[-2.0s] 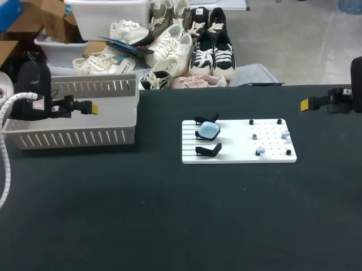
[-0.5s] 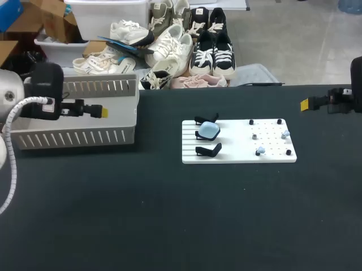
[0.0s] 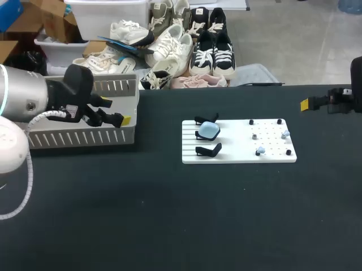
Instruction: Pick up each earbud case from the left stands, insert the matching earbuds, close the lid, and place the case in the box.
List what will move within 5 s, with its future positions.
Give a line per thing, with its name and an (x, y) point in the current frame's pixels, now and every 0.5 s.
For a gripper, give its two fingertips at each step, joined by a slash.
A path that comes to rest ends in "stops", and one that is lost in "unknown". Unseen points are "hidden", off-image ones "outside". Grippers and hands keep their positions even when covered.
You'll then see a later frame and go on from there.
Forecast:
robot's left gripper: (110, 104)/(128, 120) (120, 103)/(136, 118) (123, 96)/(138, 116) (147, 91)/(152, 116) (171, 94)/(174, 116) (188, 108)/(190, 130) (195, 114)/(196, 136) (199, 118)/(202, 139) (201, 120)/(204, 141) stops

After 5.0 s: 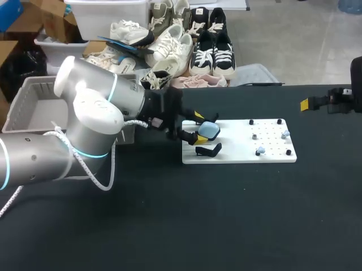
light blue earbud case: (209, 130) (209, 130) (209, 130) (209, 130) (209, 129) (209, 124) (212, 114) (224, 103) (232, 102) stops
robot's left gripper: (202, 121)/(205, 141) (204, 125)/(205, 138) (205, 127)/(206, 137) (205, 128)/(206, 136) (206, 129)/(207, 135) (206, 125)/(207, 131) (208, 113)/(209, 119) (222, 102)/(223, 109) (229, 100)/(230, 107) stops
robot's right gripper: (303, 107)/(328, 109) (303, 107)/(328, 109) (303, 107)/(328, 109) (303, 107)/(328, 109) (303, 107)/(328, 109) (303, 107)/(328, 109) (292, 112)/(316, 113) (259, 111)/(280, 108) (241, 109)/(260, 106) (239, 106)/(256, 105) (240, 100)/(257, 99)

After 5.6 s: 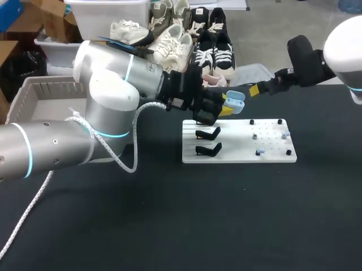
light blue earbud case: (234, 103) (234, 106) (234, 109) stops
robot's left gripper: (231, 103)/(232, 110) (233, 103)/(234, 111) (232, 110)/(234, 117) stops
robot's right gripper: (252, 93)/(270, 91) (269, 102)/(288, 100) (272, 108)/(292, 105) (275, 111)/(295, 108) (275, 118)/(298, 110) (272, 129)/(299, 117) (277, 135)/(303, 121) (277, 142)/(303, 129) (278, 139)/(299, 130) (283, 138)/(296, 132) (283, 137)/(295, 133)

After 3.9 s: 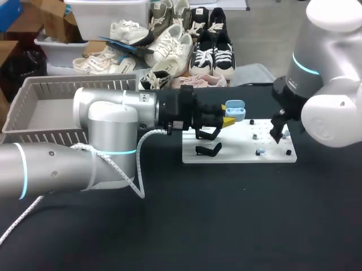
robot's right gripper: (278, 140)/(300, 130) (282, 138)/(297, 132) (284, 138)/(296, 133) (284, 137)/(293, 133) (283, 136)/(291, 133) (283, 136)/(291, 133) (284, 136)/(291, 134) (285, 137)/(290, 135) (286, 133)/(290, 131) (284, 131)/(289, 129) (284, 131)/(288, 129)

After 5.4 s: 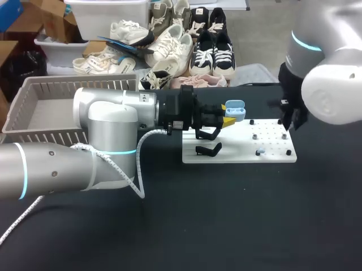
light blue earbud: (291, 126) (284, 123) (263, 105) (246, 98) (238, 102) (238, 106) stops
robot's right gripper: (288, 128)/(294, 127) (281, 125)/(287, 126) (263, 107)/(267, 109) (245, 98)/(250, 101) (236, 101)/(241, 103) (238, 108)/(243, 110) (237, 108)/(242, 111) (237, 108)/(242, 111) (237, 107)/(242, 109) stops

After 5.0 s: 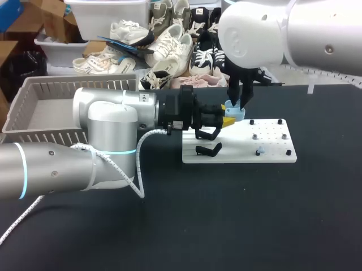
robot's right gripper: (237, 105)/(242, 107) (238, 105)/(243, 107) (239, 106)/(244, 109) (238, 108)/(242, 110) (237, 111)/(242, 113) (234, 110)/(243, 114) (231, 108)/(249, 117) (227, 111)/(252, 123) (235, 114)/(260, 127) (234, 112)/(261, 126) (228, 114)/(262, 125)

